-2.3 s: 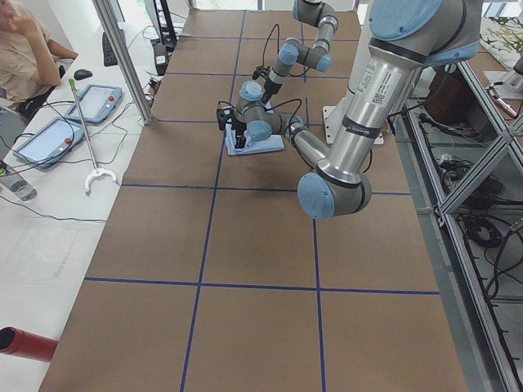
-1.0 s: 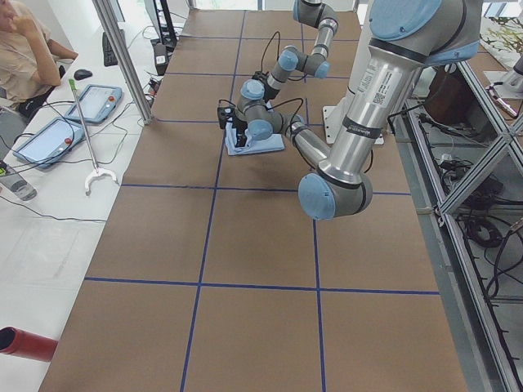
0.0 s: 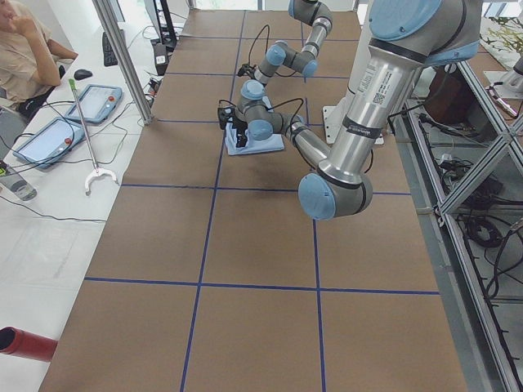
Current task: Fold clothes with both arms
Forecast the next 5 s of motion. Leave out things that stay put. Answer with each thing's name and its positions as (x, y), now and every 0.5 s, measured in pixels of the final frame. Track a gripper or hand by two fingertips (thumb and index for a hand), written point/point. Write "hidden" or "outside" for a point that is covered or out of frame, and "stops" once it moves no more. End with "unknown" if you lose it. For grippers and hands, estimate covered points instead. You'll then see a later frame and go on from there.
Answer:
person's hand: (11, 29)/(2, 23) (11, 29)/(2, 23) (11, 29)/(2, 23) (11, 29)/(2, 23) (11, 29)/(2, 22) (11, 29)/(2, 22) (10, 29)/(2, 22) (9, 28)/(2, 21) (7, 26)/(2, 16) (5, 23)/(2, 12) (5, 21)/(3, 9)
robot's left gripper: (238, 146)/(234, 129) (238, 147)/(234, 129) (239, 147)/(236, 130) (251, 148)/(247, 133) (256, 146)/(252, 132) (248, 149)/(244, 136) (228, 156)/(224, 143) (210, 158)/(207, 145) (207, 150)/(208, 134) (194, 162)/(203, 146) (184, 217)/(200, 197)
robot's right gripper: (242, 108)/(242, 107) (228, 108)/(228, 107) (216, 107)/(220, 103) (210, 100)/(215, 90) (210, 98)/(215, 88) (210, 98)/(215, 88) (211, 98)/(216, 88) (213, 98)/(218, 88) (212, 83)/(215, 73) (214, 42)/(213, 32) (230, 12)/(228, 4)

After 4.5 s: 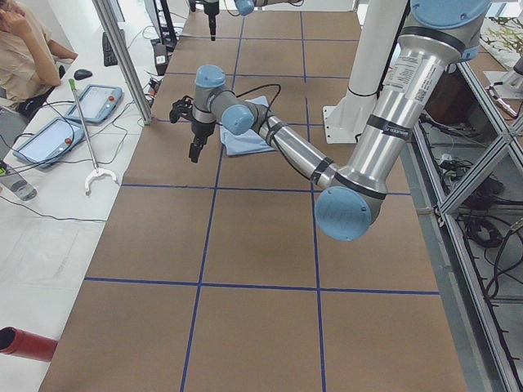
robot's left gripper: (194, 163)/(203, 147) (184, 219)/(200, 198) (225, 268)/(236, 240) (248, 287)/(255, 257) (251, 286)/(257, 256) (248, 281)/(255, 252) stops
robot's right gripper: (214, 40)/(213, 31) (231, 11)/(228, 4) (261, 8)/(260, 2) (270, 7)/(269, 1) (270, 7)/(269, 1) stops

